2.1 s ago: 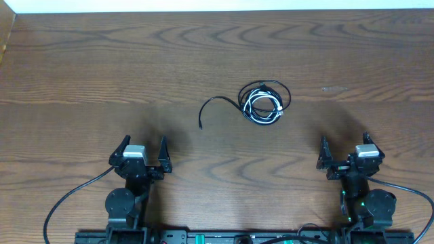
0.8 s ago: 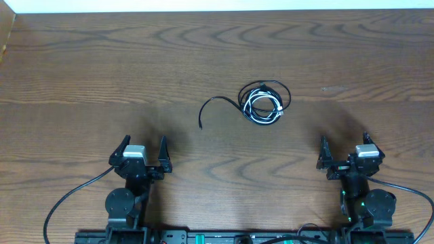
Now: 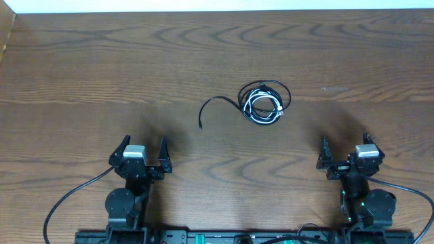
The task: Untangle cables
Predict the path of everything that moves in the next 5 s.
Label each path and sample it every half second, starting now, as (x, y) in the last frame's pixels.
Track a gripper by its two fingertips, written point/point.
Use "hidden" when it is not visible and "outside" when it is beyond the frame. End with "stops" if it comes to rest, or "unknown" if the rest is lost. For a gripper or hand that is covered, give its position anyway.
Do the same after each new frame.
white cable: (263, 106) (263, 106) (263, 106) (263, 106) (263, 107) (264, 115) (270, 118) (258, 116) (247, 116) (254, 120) (253, 120)
long black cable: (254, 101) (254, 101) (254, 101) (254, 101) (255, 102) (263, 114) (256, 120) (235, 116) (227, 113) (239, 117) (239, 117)
short black cable: (262, 106) (262, 106) (262, 106) (262, 106) (262, 106) (264, 116) (262, 119) (245, 115) (236, 113) (246, 117) (246, 117)
robot's left gripper: (130, 138)/(164, 139) (133, 141)/(165, 141) (129, 136)/(163, 132) (157, 100)/(190, 100) (227, 91)/(253, 98) (247, 110)/(250, 111) (264, 104)/(265, 105) (220, 101)/(221, 102) (254, 101)/(255, 102) (261, 101)/(262, 102) (261, 101)/(262, 102)
robot's right gripper: (323, 137)/(361, 134) (322, 141)/(359, 138) (316, 128)/(351, 125) (308, 120)/(341, 116) (308, 121)/(341, 116) (308, 121)/(341, 116) (281, 115)/(309, 107) (286, 106)/(287, 106) (276, 113)/(298, 107) (252, 120)/(263, 115) (256, 113)/(263, 120)

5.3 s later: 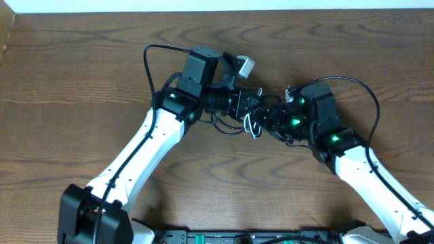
white cable: (253, 120) (250, 113) (262, 117) (263, 111) (264, 105) (264, 107) (265, 108) (250, 99) (227, 111) (242, 100) (248, 96)
long black cable: (239, 117) (236, 105) (241, 106) (241, 104) (241, 102) (241, 102) (241, 102) (254, 96) (239, 104) (250, 107) (254, 108)
short black cable: (246, 117) (244, 115) (252, 116) (248, 115) (244, 114) (243, 114) (243, 114) (236, 106) (224, 104) (234, 101) (238, 100)
robot's left gripper: (262, 102)/(263, 102) (214, 99)/(217, 99) (208, 115)/(226, 114) (216, 123)/(234, 120) (236, 113)/(249, 111) (253, 111)/(265, 101) (259, 111)/(265, 103) (232, 94)/(233, 93) (217, 90)/(218, 90) (257, 83)/(258, 84) (261, 85)/(262, 85)
robot's right gripper: (252, 115)/(259, 121) (275, 105)/(275, 105) (284, 108)/(298, 105) (273, 114)/(273, 114) (264, 76)/(264, 76) (264, 75)/(264, 75) (264, 76)/(264, 76) (341, 80)/(341, 80) (353, 83)/(355, 83) (265, 102)/(286, 93) (255, 91)/(255, 91)

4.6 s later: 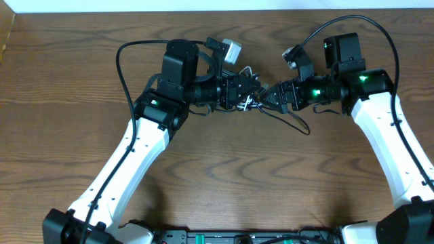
white cable: (247, 96) (248, 96) (248, 102) (249, 105) (256, 110) (268, 116) (279, 122) (276, 114) (264, 96) (262, 93) (263, 93)
long black cable: (254, 108) (254, 108) (254, 95) (254, 90) (260, 90) (269, 91) (277, 91) (275, 88) (265, 81) stops
short black cable: (237, 100) (239, 100) (242, 103) (242, 104) (250, 109) (263, 118) (276, 127) (271, 121) (254, 104) (250, 101) (250, 101)
robot's left gripper: (258, 84)/(259, 84) (259, 84)/(261, 85) (196, 104)/(206, 103) (238, 102)/(248, 102) (174, 87)/(175, 87) (195, 106)/(196, 106) (190, 113)/(192, 113) (190, 113)/(192, 112) (221, 107)/(230, 107) (242, 105)/(254, 94) (243, 106)/(251, 92)
robot's right gripper: (261, 98)/(280, 91) (256, 94)/(256, 94) (294, 85)/(294, 85) (267, 80)/(267, 80) (341, 95)/(341, 95) (308, 103)/(332, 106) (302, 129)/(320, 128) (291, 83)/(291, 83) (266, 65)/(266, 65) (269, 59)/(269, 59) (269, 61)/(269, 61)

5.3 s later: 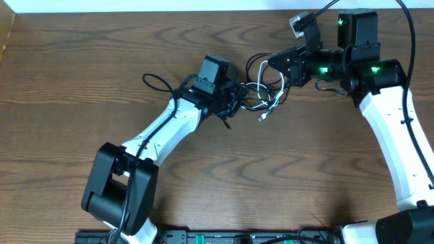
white cable: (263, 93) (235, 103) (227, 107) (231, 108) (232, 110) (305, 78) (329, 102) (266, 134) (265, 134) (276, 123) (275, 123)
long black cable: (263, 80) (248, 85) (243, 89) (243, 93) (244, 94) (248, 91) stops
short black cable: (250, 101) (224, 106) (218, 109) (221, 118) (216, 121) (212, 122) stops
robot's left gripper: (242, 103)/(248, 92) (234, 114)/(235, 113) (228, 94)/(229, 94) (216, 111)/(217, 111) (211, 113)/(212, 113) (197, 114)/(198, 114) stops
robot's right gripper: (269, 61)/(269, 61) (284, 60)/(284, 60) (277, 86)/(291, 82) (235, 103)/(247, 102) (233, 108)/(233, 108) (383, 39)/(383, 39) outside (303, 71)/(327, 72) (253, 115)/(267, 115) (295, 56)/(295, 56) (311, 78)/(320, 78)

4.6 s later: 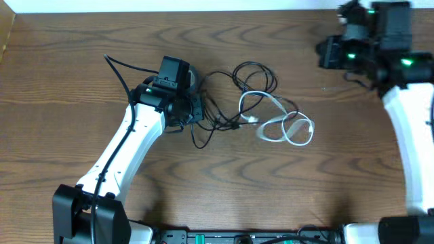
white cable: (278, 121) (275, 123) (271, 125) (270, 125) (267, 123) (266, 122) stops
robot's right gripper: (314, 48)/(314, 48) (294, 86)/(302, 86) (265, 111)/(274, 110) (268, 120)/(270, 120) (287, 48)/(287, 48) (300, 56)/(308, 55) (256, 99)/(266, 96) (261, 109)/(263, 108) (268, 75)/(268, 75) (303, 61)/(314, 60) (256, 103)/(279, 102)

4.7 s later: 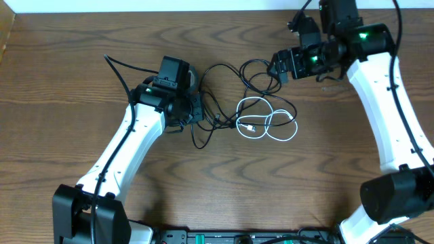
white cable: (265, 120) (263, 121) (262, 121) (268, 112) (272, 99) (306, 82) (358, 90) (353, 99) (354, 97) (400, 98) (410, 118)
long black cable: (251, 91) (250, 93) (250, 94) (251, 93) (254, 90) (260, 82) (264, 80) stops
robot's right gripper: (268, 72)/(298, 66) (259, 106)/(281, 106) (264, 113)/(264, 113) (273, 79)/(273, 79) (261, 51)/(261, 51) (338, 43)/(338, 43) (406, 66)/(406, 66) (357, 96)/(375, 106) (329, 109)/(337, 114) (409, 102)/(409, 102) (387, 92)/(403, 106)

